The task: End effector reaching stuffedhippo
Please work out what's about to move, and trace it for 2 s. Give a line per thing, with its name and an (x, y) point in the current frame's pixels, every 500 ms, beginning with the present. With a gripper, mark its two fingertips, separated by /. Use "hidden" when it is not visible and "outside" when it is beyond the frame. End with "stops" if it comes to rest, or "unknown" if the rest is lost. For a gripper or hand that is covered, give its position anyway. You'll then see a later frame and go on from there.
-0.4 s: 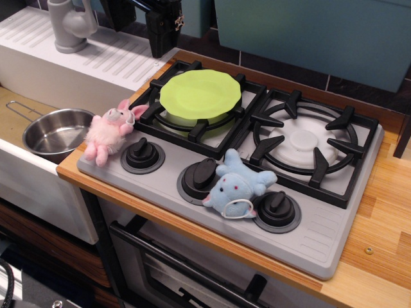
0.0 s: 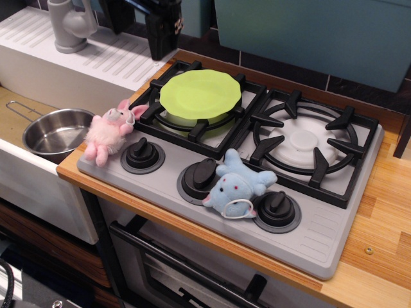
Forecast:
black robot gripper: (118, 33)/(157, 60) (141, 72)/(186, 99) (164, 119)/(212, 149) (187, 153)/(236, 184) (202, 160)/(250, 191)

